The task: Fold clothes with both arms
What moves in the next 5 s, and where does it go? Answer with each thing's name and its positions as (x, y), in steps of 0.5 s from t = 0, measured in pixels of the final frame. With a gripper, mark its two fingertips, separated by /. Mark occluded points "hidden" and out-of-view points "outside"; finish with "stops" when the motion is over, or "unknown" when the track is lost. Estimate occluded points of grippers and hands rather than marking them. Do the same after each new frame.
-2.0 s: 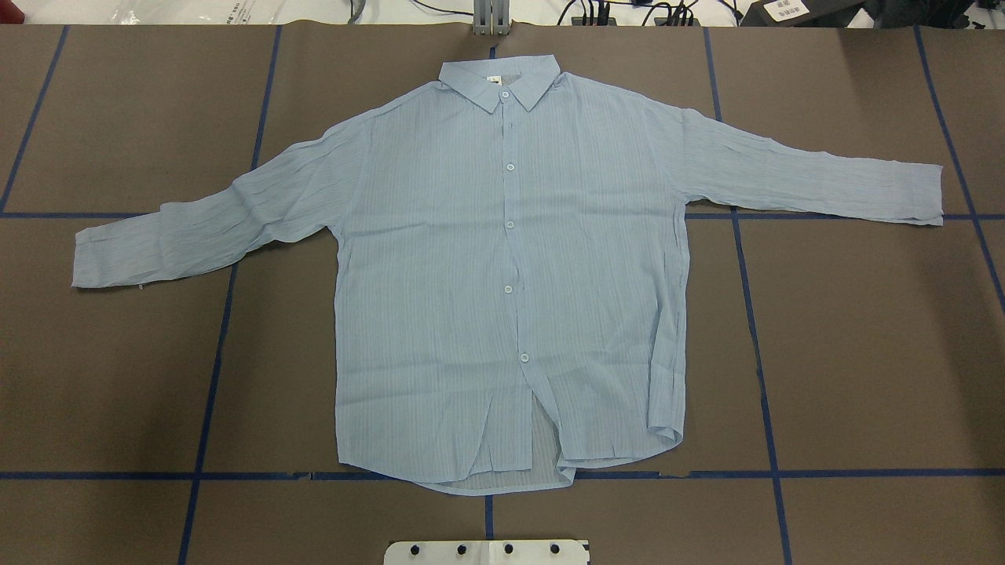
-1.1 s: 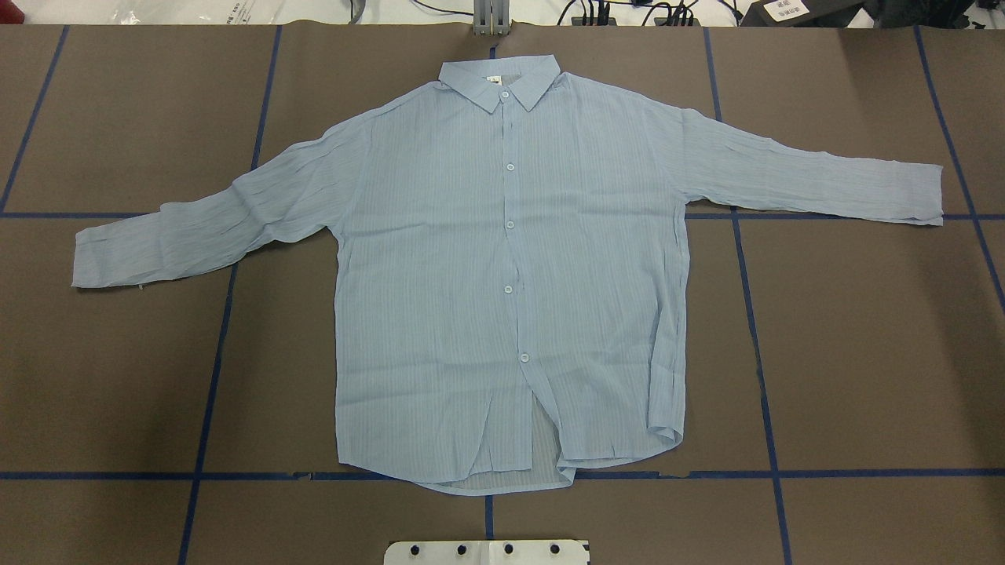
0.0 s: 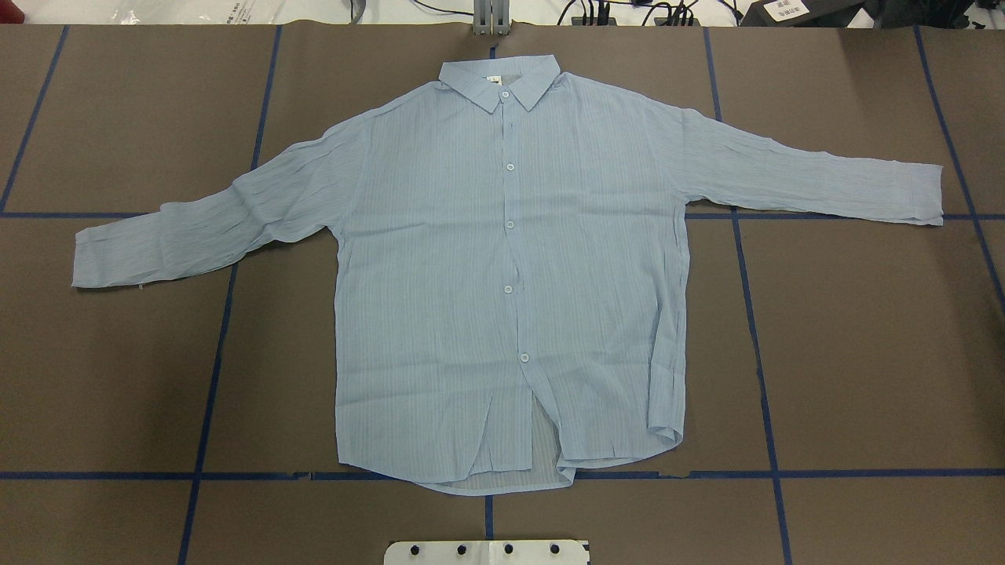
robot's right gripper: outside (962, 173)/(1001, 153) (938, 157)/(978, 133) (930, 149)/(969, 123) (924, 171)/(958, 150) (927, 178)/(962, 158) (925, 176)/(958, 158) (914, 185)/(945, 168) (919, 187)/(942, 175) (927, 171)/(934, 167) (929, 135)/(929, 135)

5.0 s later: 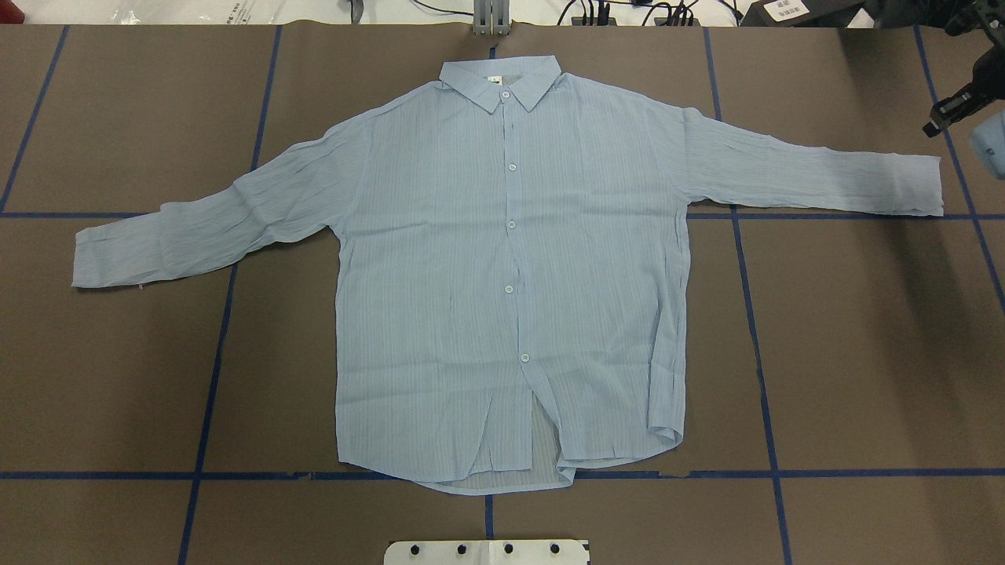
light blue button-up shirt: (506, 261) (506, 261) (506, 261) (506, 261) (506, 261) (507, 261) (507, 259) (503, 259) (490, 261) (479, 264) (475, 265)
robot's right gripper: (928, 133)/(928, 133) (926, 130)/(927, 129) (930, 158)/(954, 143) (921, 162)/(957, 141) (916, 172)/(950, 154) (922, 174)/(935, 167) (923, 161)/(923, 161) (911, 123)/(912, 123) (808, 106)/(809, 106) (649, 143)/(650, 143) (540, 124)/(541, 124)

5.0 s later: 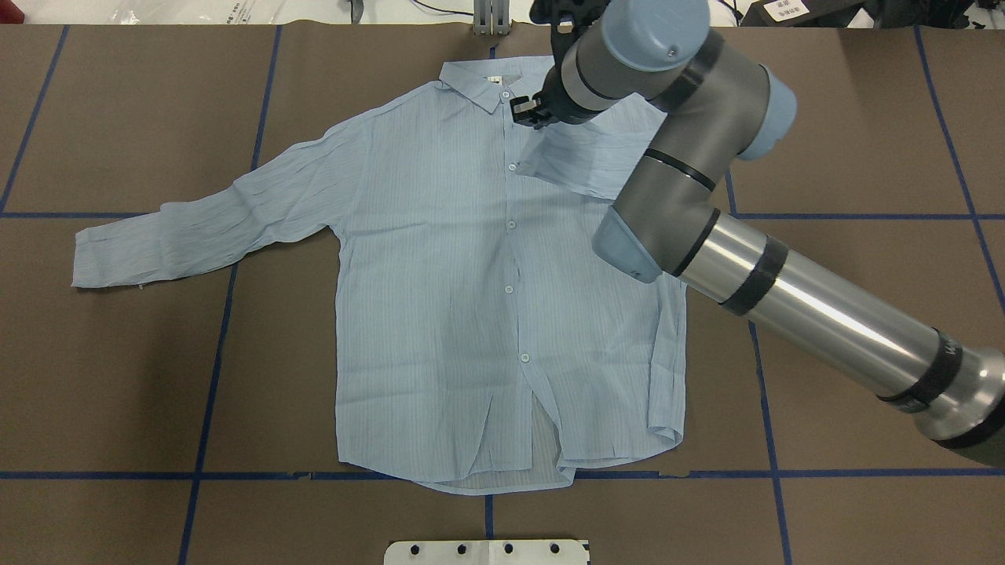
robot's left gripper: outside outside outside outside outside outside (18, 201)/(71, 197) (35, 239)/(89, 234) (56, 259)/(106, 257) (55, 264)/(101, 263) (56, 267)/(97, 265)
robot's right gripper: (533, 122)/(534, 121) (475, 120)/(476, 119) (432, 133)/(433, 133) (417, 143)/(419, 143) (395, 151)/(432, 143) (396, 149)/(454, 144) (485, 152)/(549, 151) (568, 165)/(634, 166) stops

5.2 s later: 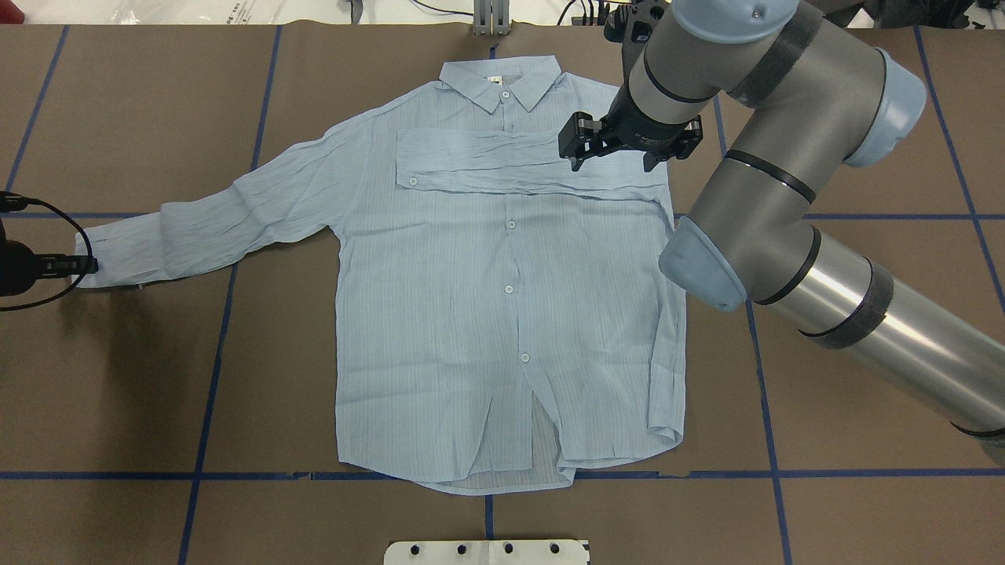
light blue button-up shirt: (465, 268) (465, 268) (465, 268) (470, 268) (483, 268) (498, 271) (512, 275) stops
robot's left gripper: (60, 266)/(96, 265) (75, 266)/(87, 265) (86, 263)/(86, 263) (115, 249)/(116, 249) (203, 169)/(203, 169) (378, 73)/(378, 73) (503, 76)/(503, 75) (532, 126)/(532, 125) (595, 182)/(596, 180) (591, 230)/(621, 197) (515, 250)/(561, 211)
robot's right gripper: (576, 165)/(642, 165) (579, 166)/(645, 166) (585, 164)/(651, 165) (635, 162)/(701, 162) (756, 184)/(822, 172) (855, 220)/(920, 204) (879, 234)/(943, 221) (880, 237)/(944, 224) (879, 240)/(941, 228) (869, 234)/(929, 222) (833, 235)/(889, 226)

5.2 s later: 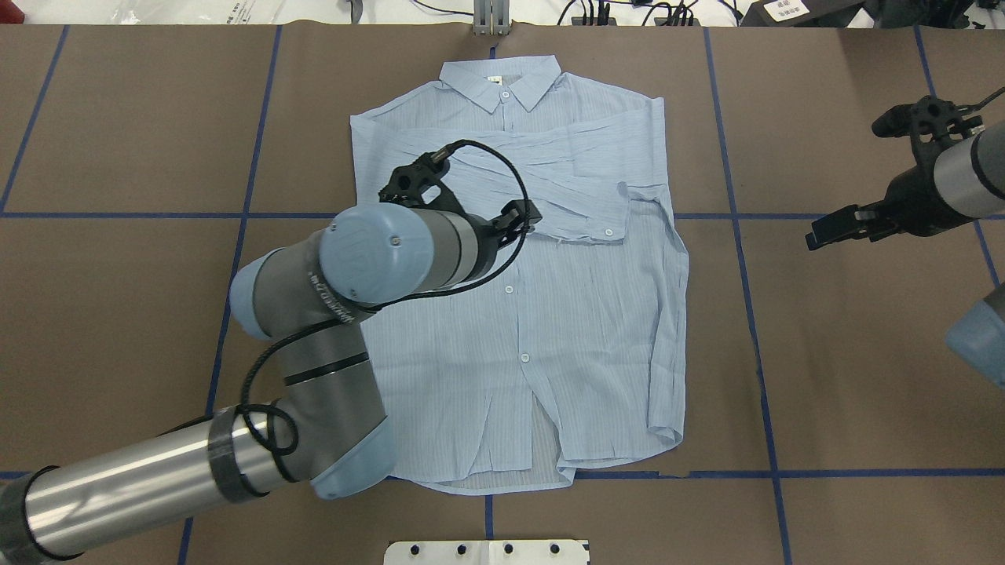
robot's left gripper: (474, 263)/(524, 226) (379, 297)/(439, 268) (361, 306)/(423, 279) (363, 306)/(425, 278) (364, 304)/(427, 276) (362, 303)/(425, 275) (360, 301)/(422, 273) (359, 300)/(422, 272) (357, 311)/(419, 283) (335, 394)/(397, 370) (328, 438)/(386, 419)
robot's right gripper: (806, 245)/(862, 238) (725, 311)/(785, 309) (670, 384)/(730, 382) (647, 416)/(706, 413) (644, 417)/(697, 416) (648, 418)/(687, 417) (657, 418)/(676, 417) (667, 415)/(668, 415) (666, 408)/(667, 408) (666, 399)/(667, 399) (663, 395)/(664, 395)

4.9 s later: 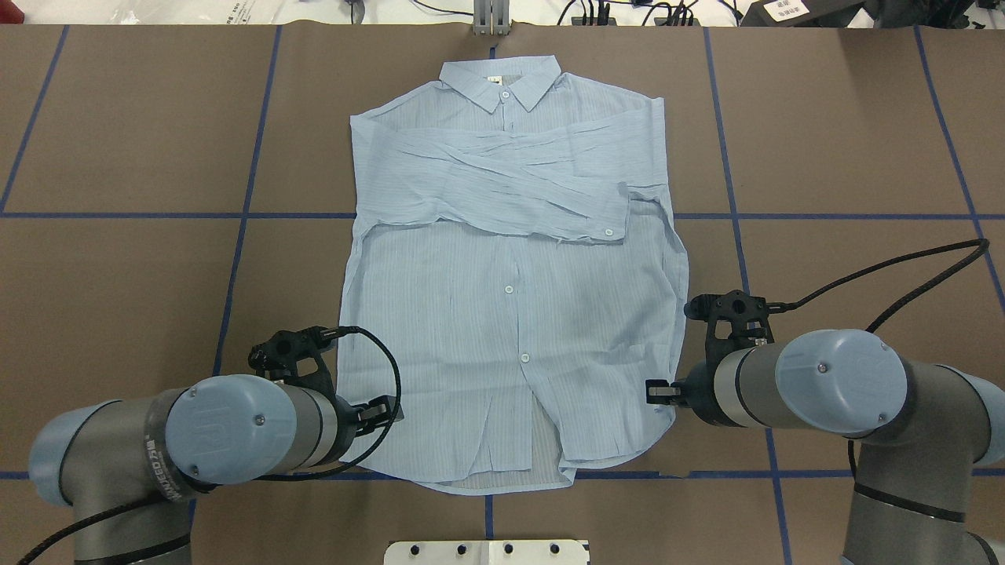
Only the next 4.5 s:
robot's left gripper: (329, 435)/(388, 415) (329, 442)/(380, 425) (328, 443)/(373, 429) (330, 445)/(369, 433) (332, 448)/(366, 438) (345, 449)/(360, 444) (357, 443)/(358, 443) (354, 428)/(355, 428) (336, 413)/(336, 413) (334, 397)/(334, 397)
robot's right gripper: (664, 395)/(665, 395) (662, 391)/(663, 391) (662, 389)/(662, 389) (665, 386)/(666, 386) (669, 381)/(670, 381) (672, 379)/(673, 379) (675, 377)/(676, 378) (682, 369)/(683, 370) (702, 342)/(703, 342) (714, 319)/(715, 319)

